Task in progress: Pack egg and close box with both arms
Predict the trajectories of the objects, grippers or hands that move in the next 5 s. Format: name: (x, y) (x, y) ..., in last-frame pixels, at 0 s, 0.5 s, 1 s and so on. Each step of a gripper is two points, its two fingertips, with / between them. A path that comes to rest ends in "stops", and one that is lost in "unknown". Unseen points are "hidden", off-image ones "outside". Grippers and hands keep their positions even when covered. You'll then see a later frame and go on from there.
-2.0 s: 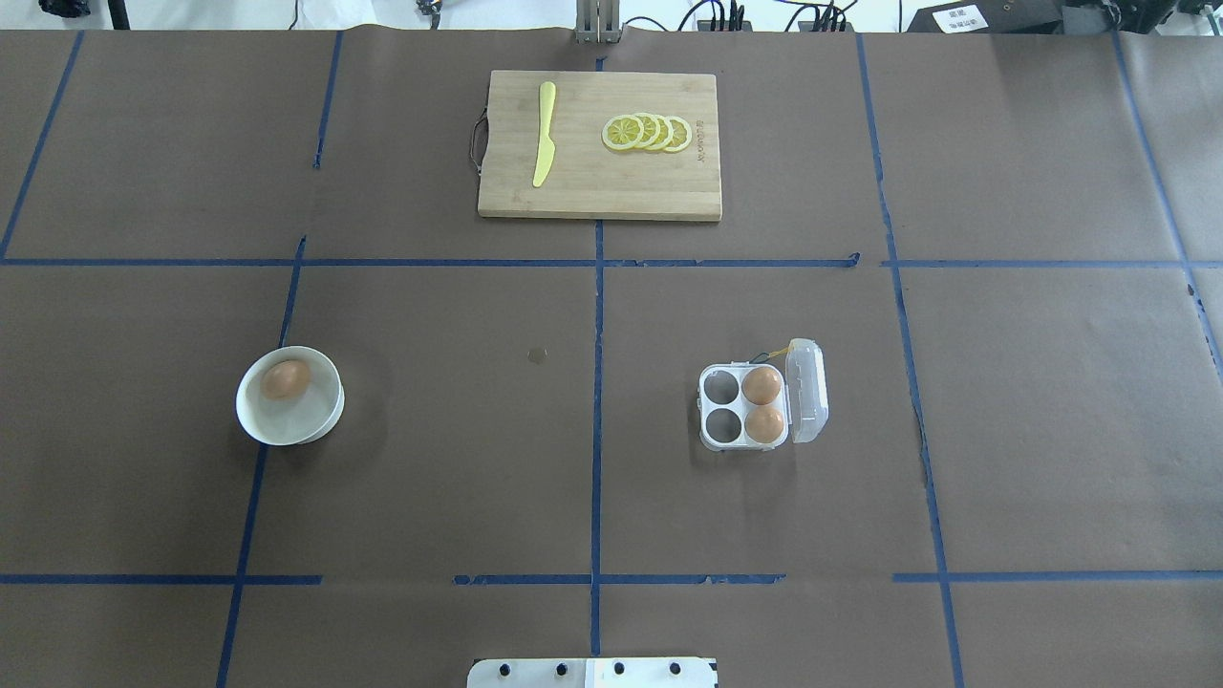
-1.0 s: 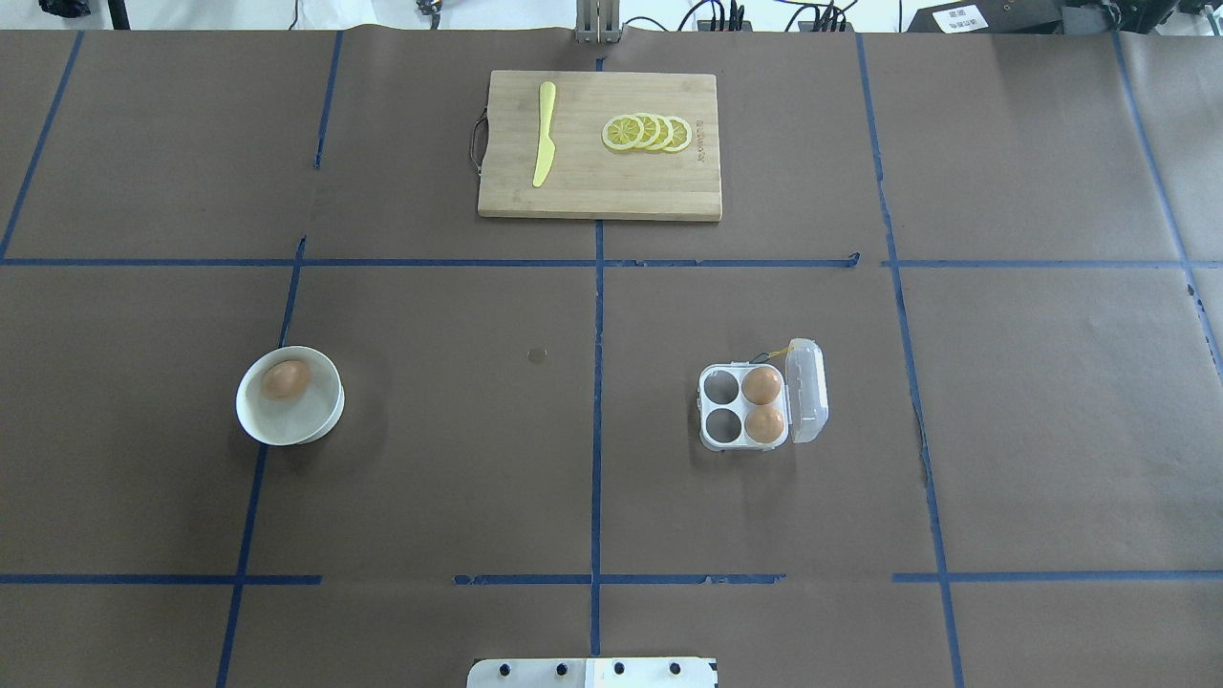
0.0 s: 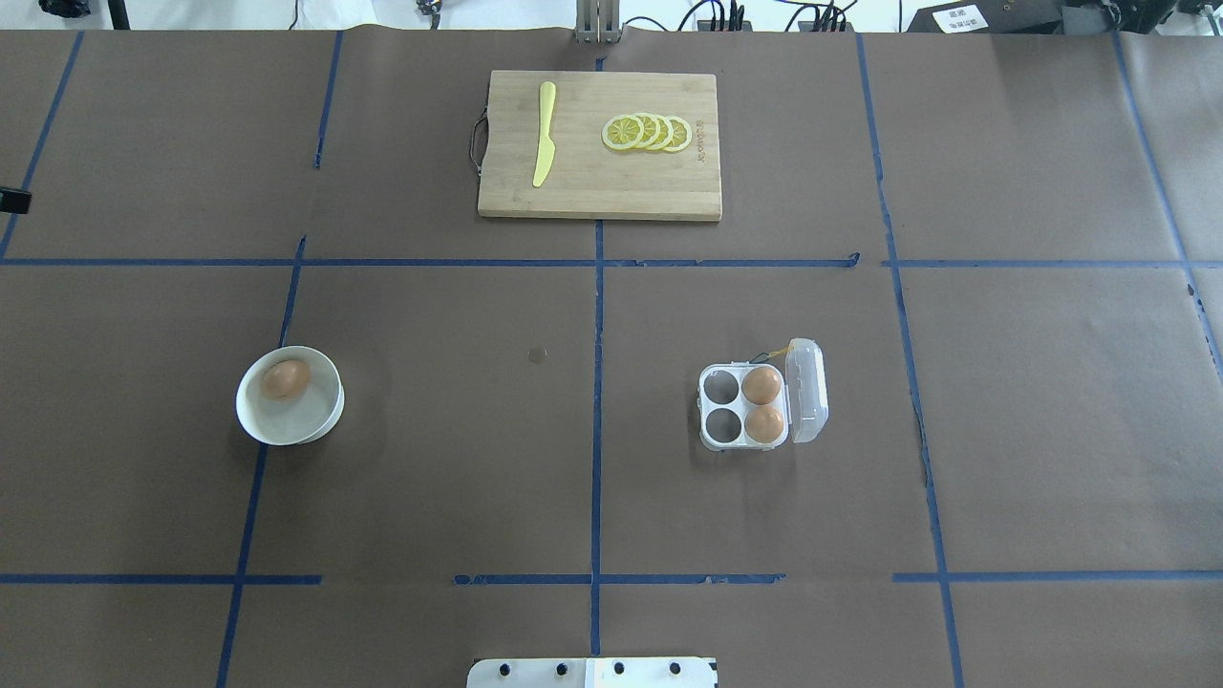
brown egg: (285, 378) (285, 378) (285, 378) (285, 378) (288, 377) (292, 375) (295, 378) (298, 381) (298, 382) (302, 385) (309, 388)
robot's left gripper: outside/(29, 203) (116, 244)/(180, 262) (233, 328)/(285, 343) (257, 353)/(301, 377) (267, 354)/(310, 380) (277, 358)/(319, 384) (281, 364)/(323, 390) (282, 373)/(322, 398) (285, 379)/(324, 405) (290, 388)/(327, 413) (297, 389)/(333, 413)

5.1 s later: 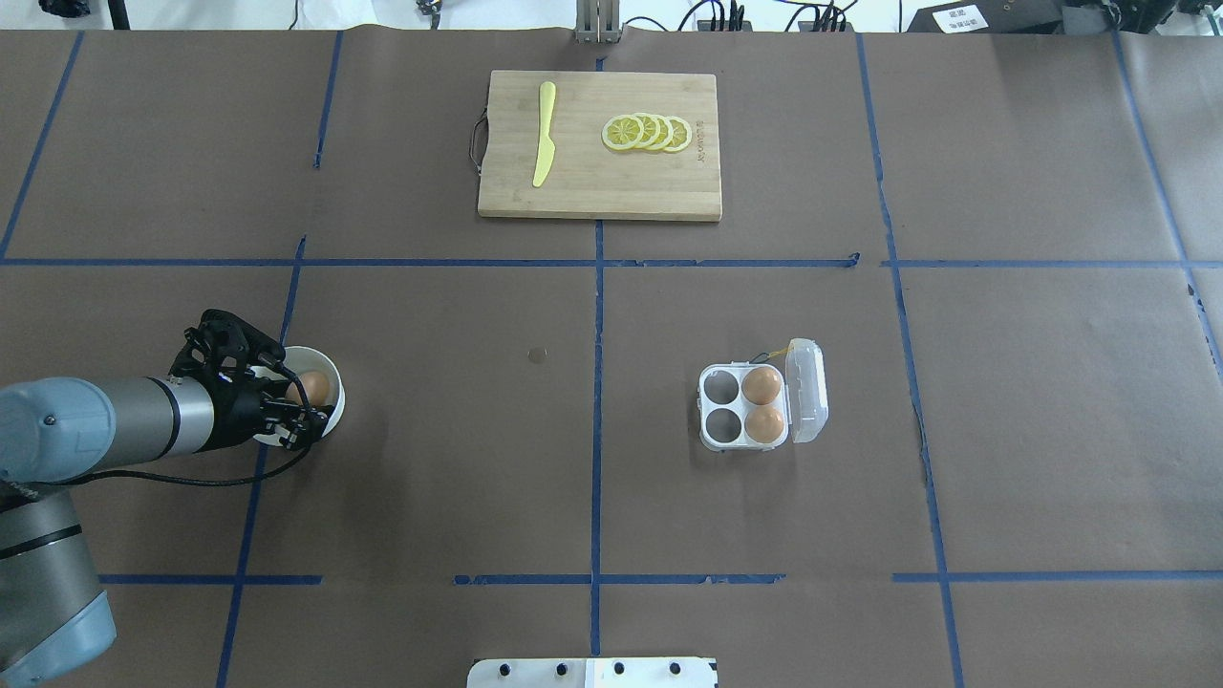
brown egg: (310, 388) (314, 391) (319, 395) (325, 399) (325, 396) (309, 368) (292, 339) (386, 293) (523, 282) (656, 344) (696, 376)
robot's left gripper: (298, 389)/(334, 413) (300, 390)/(336, 415) (308, 397)/(338, 418) (310, 396)/(343, 419) (316, 392)/(346, 413) (317, 388)/(343, 405) (285, 337)/(309, 358) (397, 262)/(420, 287) (522, 264)/(541, 294) (653, 332)/(671, 366) (713, 371)/(732, 404)

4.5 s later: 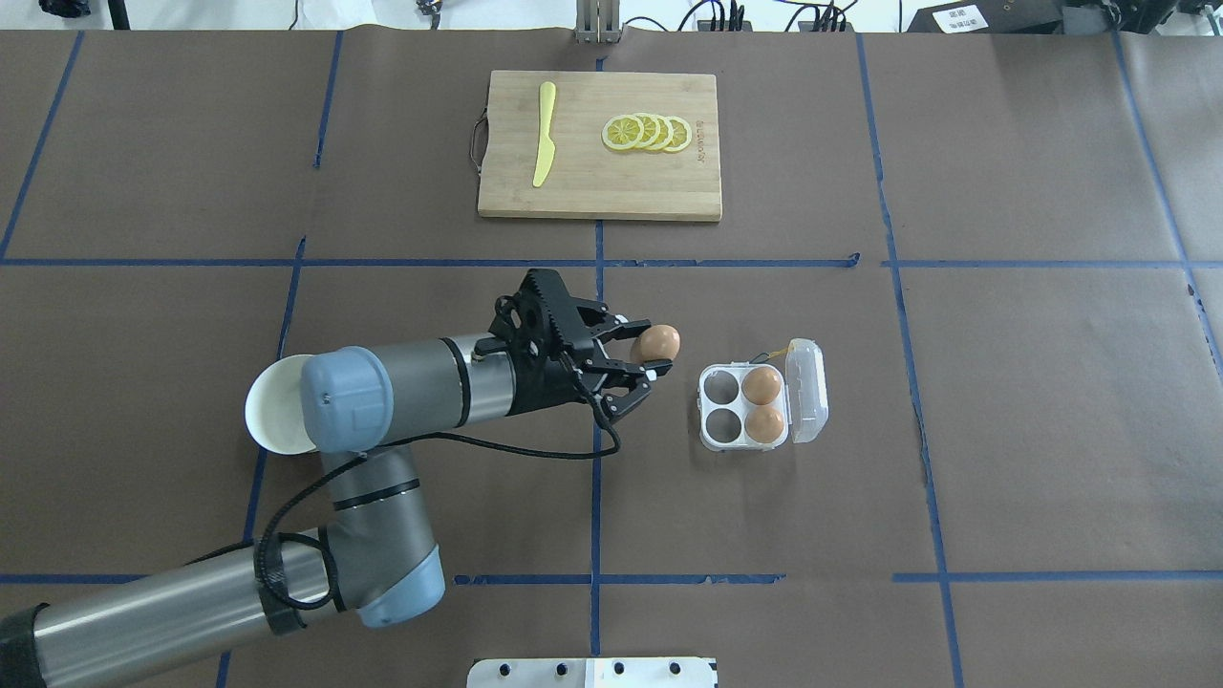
brown egg: (655, 344) (695, 376) (726, 401) (731, 408) (725, 413) stops
robot's left gripper: (651, 331)/(669, 365) (712, 371)/(732, 404) (721, 389)/(740, 422) (729, 393)/(748, 425) (725, 385)/(754, 434) (721, 374)/(756, 429) (706, 335)/(756, 391) (565, 281)/(621, 328) (297, 154)/(366, 191) outside/(46, 131) outside
robot's right gripper: outside outside outside outside outside outside outside outside outside outside (1051, 350)/(1051, 350)

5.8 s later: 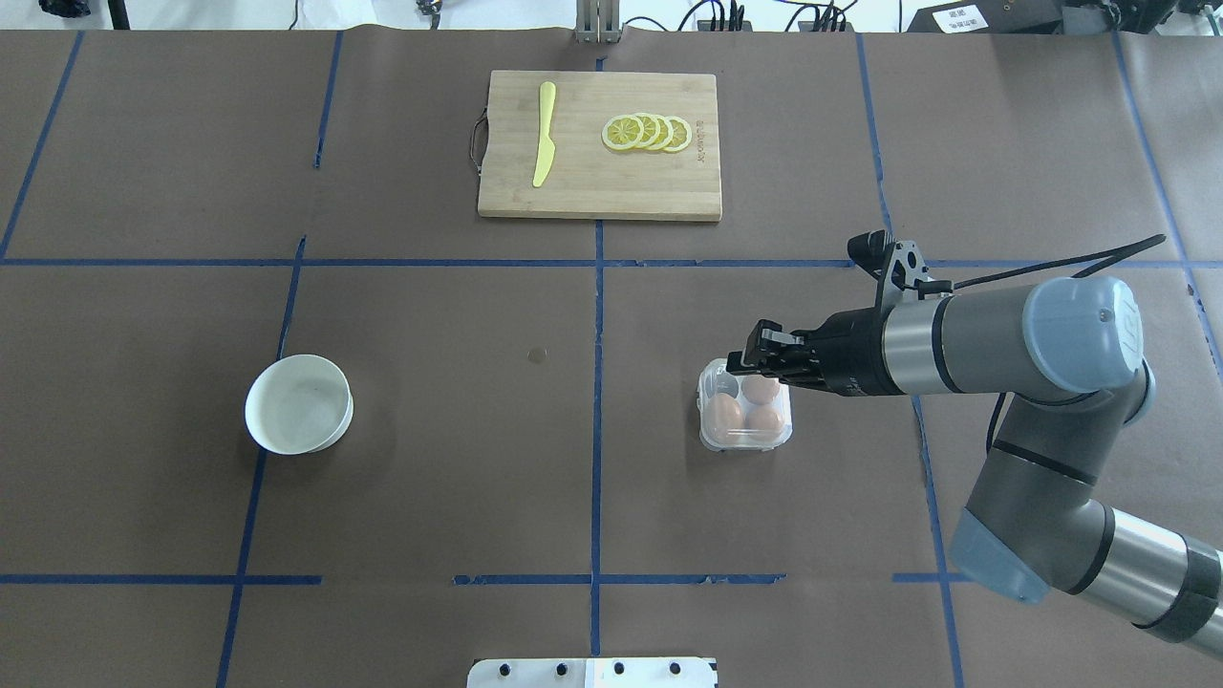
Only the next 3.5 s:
robot's right gripper: (739, 366)/(739, 366) (792, 321)/(792, 321) (960, 270)/(960, 270) (1160, 224)/(1164, 223) outside outside outside outside

